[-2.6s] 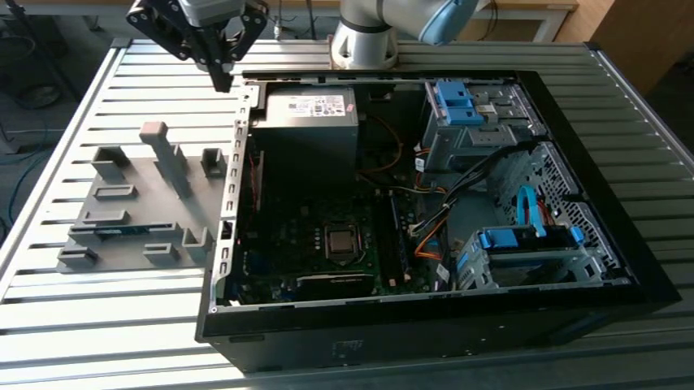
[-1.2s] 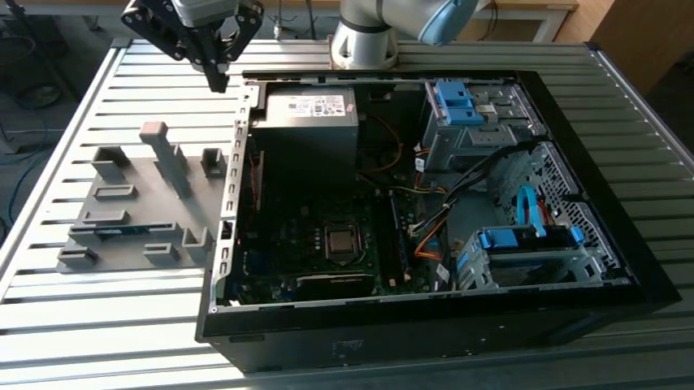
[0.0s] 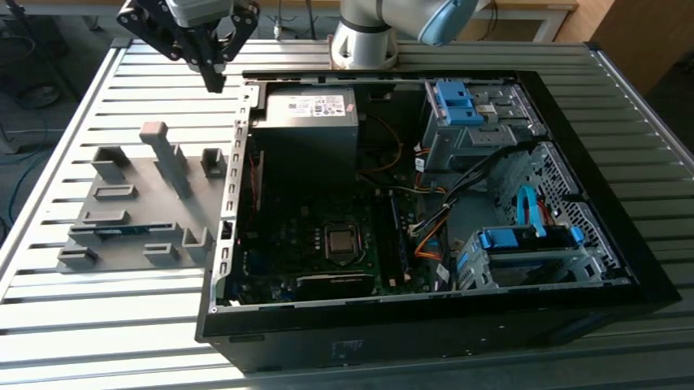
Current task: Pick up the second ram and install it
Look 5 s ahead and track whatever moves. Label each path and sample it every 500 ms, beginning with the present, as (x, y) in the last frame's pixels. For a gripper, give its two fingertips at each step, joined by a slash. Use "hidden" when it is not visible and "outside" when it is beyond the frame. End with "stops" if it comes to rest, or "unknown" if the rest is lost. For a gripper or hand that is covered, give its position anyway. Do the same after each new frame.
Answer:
gripper: (218, 89)/(218, 89) (217, 90)/(217, 90) (216, 90)/(216, 90) (215, 90)/(214, 90) (211, 90)/(210, 90) (209, 90)/(208, 90) (207, 90)/(206, 90) (205, 90)/(204, 90) (203, 90)/(202, 90) (199, 90)/(199, 90) (196, 90)/(196, 90)

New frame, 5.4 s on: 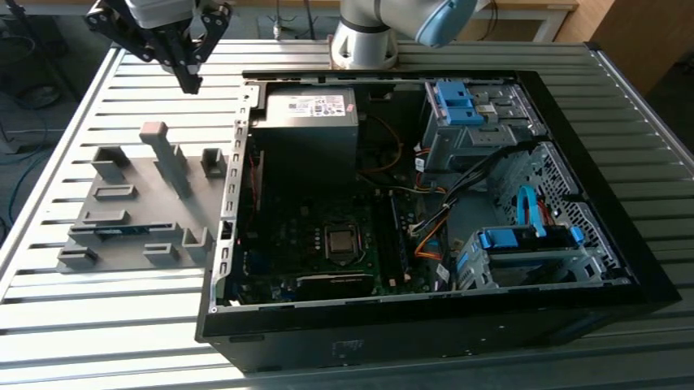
gripper: (194, 90)/(194, 90) (192, 90)/(191, 90) (189, 90)/(189, 90) (187, 91)/(187, 91) (185, 91)/(185, 91) (184, 91)/(183, 91) (182, 91)/(181, 91) (179, 91)/(179, 91) (177, 91)/(177, 91) stops

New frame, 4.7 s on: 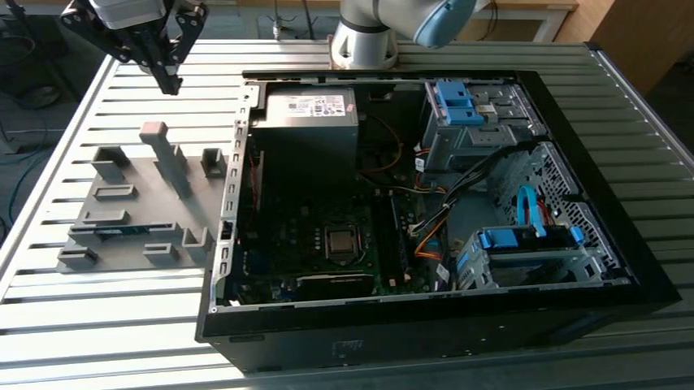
gripper: (174, 91)/(174, 91) (172, 91)/(171, 91) (170, 91)/(169, 91) (167, 91)/(167, 91) (165, 91)/(164, 91) (163, 91)/(162, 91) (161, 91)/(160, 91) (158, 91)/(157, 91) (155, 92)/(155, 92) (152, 92)/(152, 92) (150, 92)/(149, 92)

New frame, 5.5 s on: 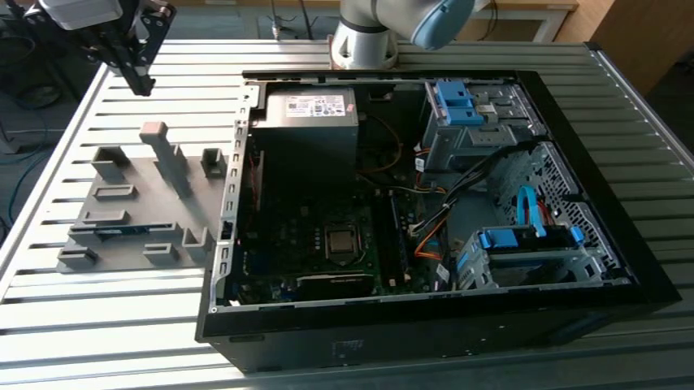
gripper: (147, 92)/(146, 92) (143, 92)/(142, 92) (139, 92)/(139, 92) (136, 92)/(135, 92) (133, 92)/(132, 92) (130, 92)/(129, 92) (128, 92)/(127, 92) (125, 92)/(125, 92) (123, 92)/(123, 92) stops

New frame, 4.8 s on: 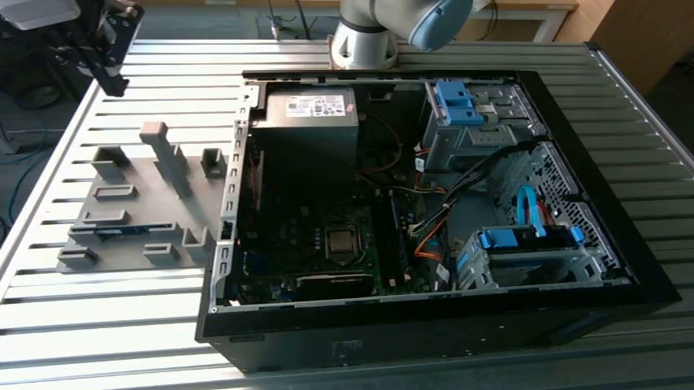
gripper: (120, 92)/(119, 92) (117, 92)/(117, 92) (115, 92)/(114, 92) (113, 92)/(113, 92) (112, 92)/(111, 92) (111, 92)/(110, 92) (109, 92)/(108, 92) (106, 92)/(105, 92) (99, 93)/(99, 93) (94, 94)/(94, 94) (94, 94)/(93, 94)

